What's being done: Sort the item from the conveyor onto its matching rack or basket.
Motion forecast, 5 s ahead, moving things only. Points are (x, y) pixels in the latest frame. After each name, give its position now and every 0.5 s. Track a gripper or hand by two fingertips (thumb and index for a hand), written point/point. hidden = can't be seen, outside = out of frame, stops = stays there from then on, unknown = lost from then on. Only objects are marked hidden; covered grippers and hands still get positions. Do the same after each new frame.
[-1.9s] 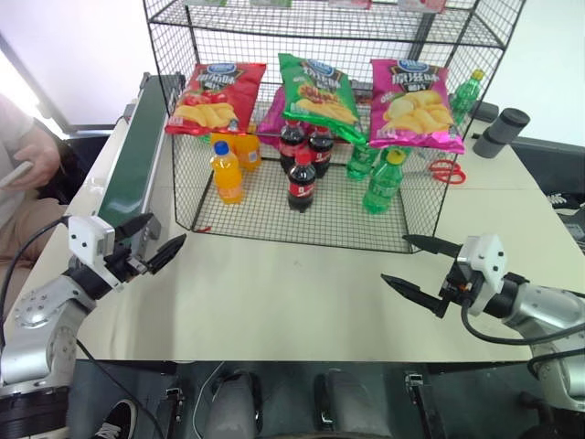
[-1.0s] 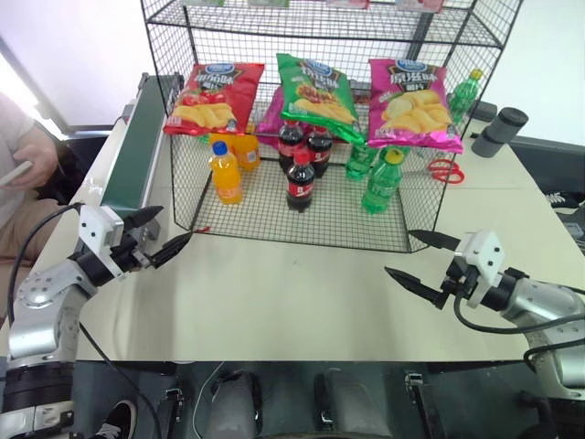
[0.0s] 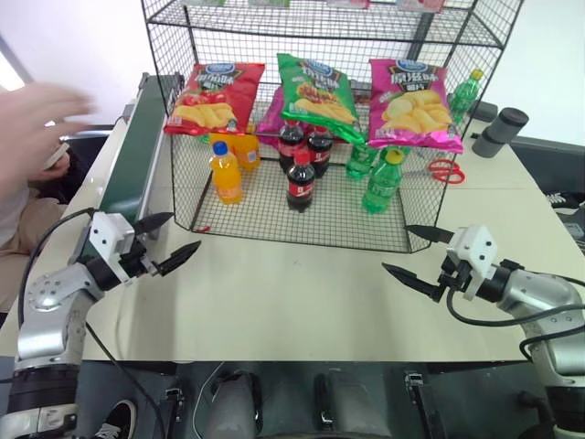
green chip bag: (318, 97) (320, 97) (166, 100) (90, 76) (125, 39) (151, 96) (146, 106) (141, 119) (135, 132) (129, 146) (123, 162)
left gripper: (175, 213)/(202, 241) (175, 214)/(202, 241) (179, 217)/(205, 245) (182, 218)/(206, 247) (182, 219)/(207, 247) (181, 220)/(207, 247) (180, 221)/(205, 250) (179, 225)/(204, 253) (159, 223)/(187, 253) (104, 225)/(141, 259) (63, 247)/(96, 280)
right gripper: (404, 227)/(381, 263) (400, 227)/(378, 263) (397, 223)/(374, 259) (395, 222)/(371, 258) (391, 225)/(368, 261) (388, 227)/(367, 264) (382, 228)/(362, 265) (375, 227)/(356, 264) (347, 222)/(331, 260) (298, 221)/(287, 265) (276, 227)/(269, 272)
hand on the left: (90, 126)/(96, 106) (300, 60)/(303, 41) (164, 39)/(175, 13) (81, 22)/(90, 3) (110, 32)/(115, 37) (138, 106)/(151, 107) (56, 173)/(63, 168) (44, 246)/(41, 258) (55, 226)/(52, 238) (53, 228)/(48, 240) (44, 239)/(40, 251)
hand on the right: (55, 155)/(48, 175) (75, 154)/(64, 171) outside (55, 157)/(46, 181) (57, 155)/(49, 181) outside (63, 147)/(57, 170) (50, 149)/(43, 171) stops

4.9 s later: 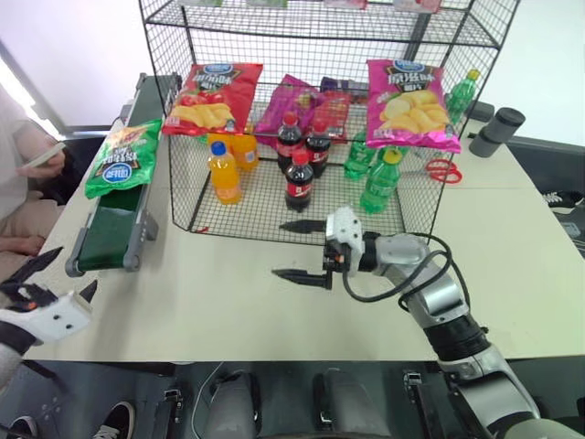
green chip bag: (124, 158) (119, 177) (114, 195) (109, 214) (104, 223) (122, 209) (175, 212) (241, 234) (263, 238) (271, 246) (275, 253)
left gripper: (63, 247)/(97, 280) (61, 247)/(92, 279) (65, 238)/(96, 271) (74, 231)/(103, 265) (89, 236)/(103, 256) (104, 225)/(112, 233) (147, 225)/(150, 229) (210, 241)/(202, 242) (230, 242)/(220, 244) (239, 249)/(228, 249) (245, 253)/(234, 253)
right gripper: (279, 226)/(271, 271) (267, 232)/(261, 278) (265, 231)/(259, 276) (263, 228)/(257, 273) (263, 224)/(256, 269) (267, 220)/(258, 264) (299, 232)/(297, 269) (348, 255)/(359, 283) (346, 264)/(355, 293) (331, 266)/(333, 294) (320, 270)/(317, 287)
hand on the left: (44, 239)/(39, 251) (46, 240)/(41, 252) (46, 240)/(41, 252) (46, 240)/(40, 252) (45, 240)/(40, 252) (29, 231)/(31, 245) (26, 231)/(30, 244) (39, 240)/(36, 252) (48, 240)/(42, 252) stops

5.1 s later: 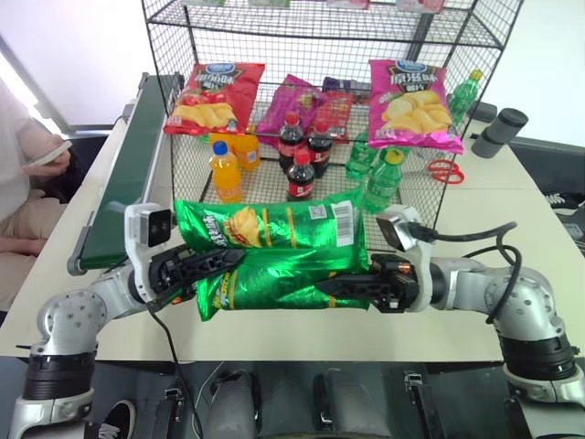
green chip bag: (276, 253) (285, 249) (283, 218) (298, 175) (313, 133) (324, 96) (318, 94) (319, 93) (318, 89) (319, 91) (310, 97)
left gripper: (246, 253)/(235, 253) (235, 258)/(216, 247) (207, 210)/(218, 229) (208, 200)/(227, 221) (210, 189)/(237, 213) (213, 182)/(246, 208) (218, 186)/(251, 213) (224, 191)/(255, 217) (224, 194)/(256, 220) (226, 194)/(258, 221) (230, 197)/(262, 224)
right gripper: (319, 272)/(314, 285) (317, 270)/(314, 279) (320, 216)/(318, 232) (323, 176)/(319, 193) (326, 135)/(321, 155) (327, 99)/(319, 121) (324, 92)/(310, 117) (328, 90)/(315, 116) (323, 97)/(314, 112) (330, 98)/(309, 126) (330, 83)/(308, 122)

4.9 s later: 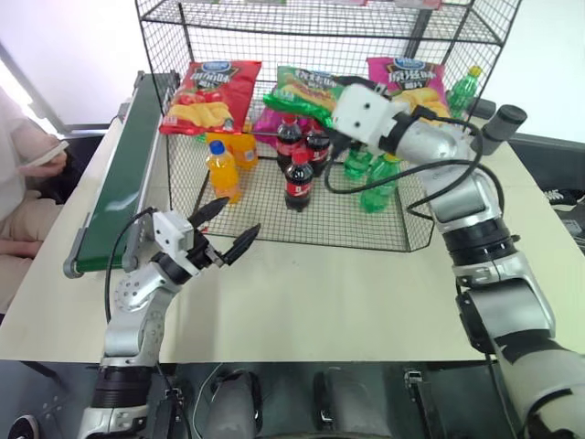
green chip bag: (311, 95) (306, 103) (308, 97) (310, 93) (308, 100) (304, 106) (307, 96) (309, 92) (313, 95) stops
left gripper: (229, 197)/(261, 223) (232, 198)/(264, 226) (233, 201)/(264, 228) (234, 203)/(265, 229) (235, 203)/(266, 230) (238, 204)/(269, 230) (239, 204)/(270, 232) (241, 205)/(272, 233) stops
right gripper: (331, 79)/(309, 119) (325, 98)/(306, 136) (323, 99)/(309, 119) (321, 99)/(309, 123) (324, 94)/(305, 134) (329, 87)/(305, 131) (326, 88)/(311, 109) (323, 91)/(312, 104) (321, 93)/(307, 122) (331, 98)/(312, 136) (333, 95)/(312, 136)
hand on the left: (41, 242)/(37, 254) (43, 241)/(38, 253) (42, 241)/(38, 253) (43, 241)/(38, 253) (42, 244)/(37, 256) (46, 235)/(41, 248) (48, 232)/(43, 244) (49, 231)/(44, 242) stops

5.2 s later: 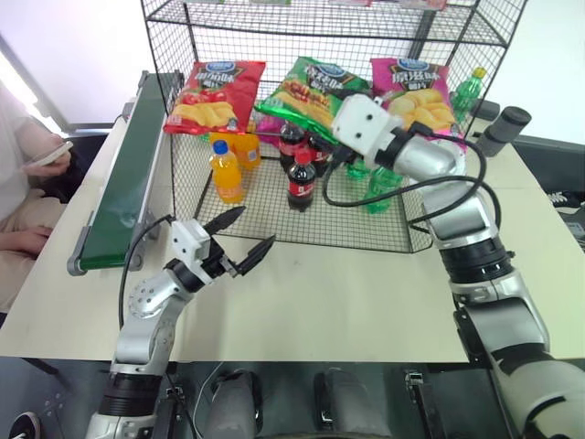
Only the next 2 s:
green chip bag: (314, 97) (313, 86) (315, 83) (317, 91) (314, 93)
left gripper: (246, 206)/(276, 235) (246, 207)/(276, 236) (247, 206)/(277, 235) (248, 207)/(277, 237) (202, 222)/(230, 247)
right gripper: (329, 91)/(308, 134) (324, 122)/(314, 151) (329, 119)/(320, 148) (340, 101)/(325, 140) (383, 211)/(364, 249)

